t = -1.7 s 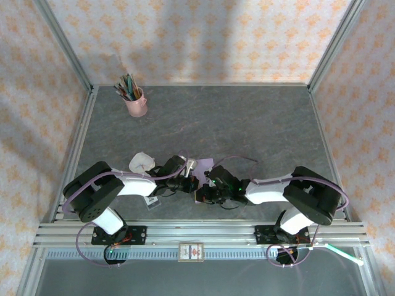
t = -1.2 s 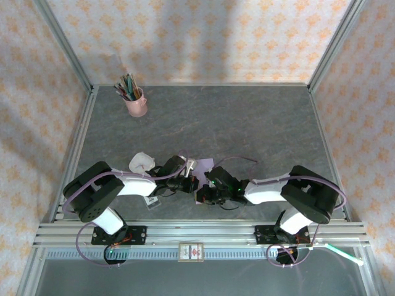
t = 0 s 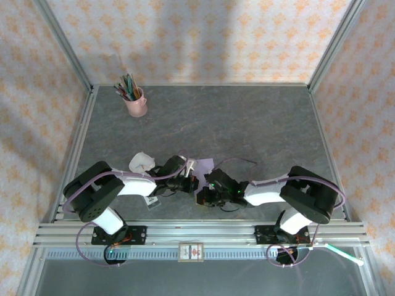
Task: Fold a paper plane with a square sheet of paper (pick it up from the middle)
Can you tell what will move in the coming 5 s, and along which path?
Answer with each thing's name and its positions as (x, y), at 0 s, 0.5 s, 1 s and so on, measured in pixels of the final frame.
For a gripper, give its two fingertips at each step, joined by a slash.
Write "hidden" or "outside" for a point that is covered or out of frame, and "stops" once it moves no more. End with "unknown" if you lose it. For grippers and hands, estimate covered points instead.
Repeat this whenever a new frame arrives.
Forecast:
robot's right gripper: (197, 201)/(197, 201) (196, 201)/(196, 201) (196, 199)/(196, 199) (198, 195)/(198, 195) (200, 193)/(200, 193) (201, 191)/(201, 191) (202, 184)/(202, 184) (205, 185)/(205, 185) (207, 182)/(207, 182) (211, 180)/(211, 180) (217, 175)/(217, 175)

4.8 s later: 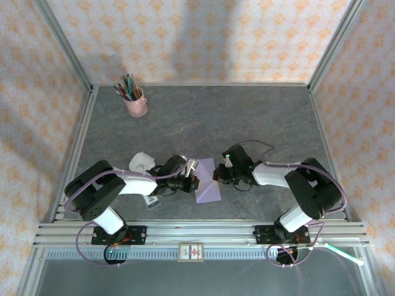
robot's left gripper: (199, 185)/(199, 185) (198, 184)/(199, 185) (199, 184)/(199, 185) (199, 185)/(199, 185) (199, 184)/(199, 185) (199, 184)/(199, 184) (199, 184)/(200, 184) (200, 183)/(201, 183) (200, 183)/(201, 183) (196, 173)/(201, 175) (207, 185)/(207, 185)
robot's right gripper: (214, 177)/(214, 177) (211, 174)/(211, 174) (205, 186)/(205, 186) (209, 184)/(209, 184) (212, 180)/(212, 180) (215, 176)/(215, 176) (221, 167)/(221, 167) (212, 180)/(212, 180) stops

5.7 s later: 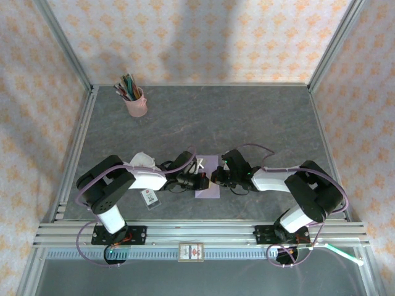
robot's left gripper: (210, 185)/(210, 185) (205, 187)/(206, 187) (201, 191)/(201, 191) (196, 196)/(196, 196) (193, 193)/(193, 193) (204, 178)/(204, 178) (202, 181)/(202, 181) stops
robot's right gripper: (212, 179)/(212, 179) (212, 178)/(212, 178) (212, 178)/(212, 178) (211, 178)/(211, 178) (210, 176)/(210, 176) (215, 170)/(219, 170) (212, 186)/(219, 186) (213, 188)/(220, 188) (209, 186)/(216, 187) stops

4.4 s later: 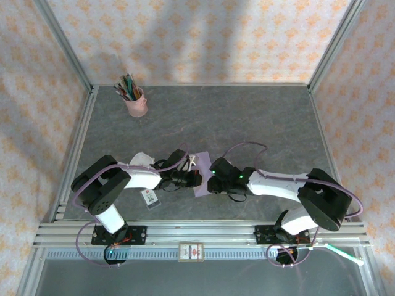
purple sheet of paper: (202, 174) (202, 174) (202, 173) (202, 174) (202, 174) (202, 174) (202, 173) (218, 153) (204, 165) (195, 173) (194, 173)
robot's left gripper: (202, 182)/(202, 182) (202, 182)/(202, 182) (202, 182)/(202, 182) (202, 182)/(202, 182) (202, 182)/(202, 182) (202, 182)/(203, 182) (205, 178)/(208, 177) (187, 143)/(191, 142) (178, 157)/(183, 155) (188, 162)/(192, 161) (191, 163)/(196, 161)
robot's right gripper: (211, 187)/(219, 187) (210, 187)/(218, 188) (205, 184)/(213, 184) (205, 180)/(213, 180) (208, 180)/(215, 181) (211, 184)/(215, 185) (216, 185)/(216, 185) (216, 157)/(216, 157) (199, 187)/(199, 187) (193, 188)/(195, 187) (190, 186)/(191, 185)

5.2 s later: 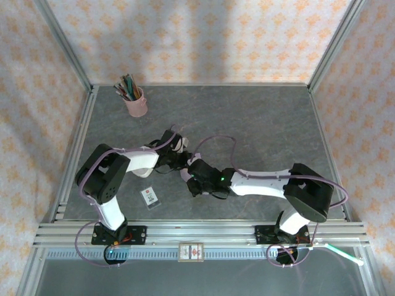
robot's left gripper: (191, 165)/(196, 163) (193, 165)/(197, 164) (197, 163)/(202, 162) stops
robot's right gripper: (190, 184)/(192, 183) (193, 183)/(194, 183) (199, 177)/(199, 177) (202, 174)/(202, 174) (204, 176)/(205, 176) stops

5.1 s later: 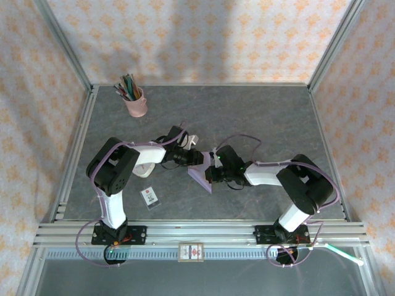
robot's left gripper: (199, 163)/(203, 162) (199, 163)/(203, 162) (199, 163)/(204, 162) (202, 153)/(207, 153) (197, 167)/(197, 167) (205, 186)/(205, 186) (208, 188)/(208, 188) (210, 188)/(210, 188) stops

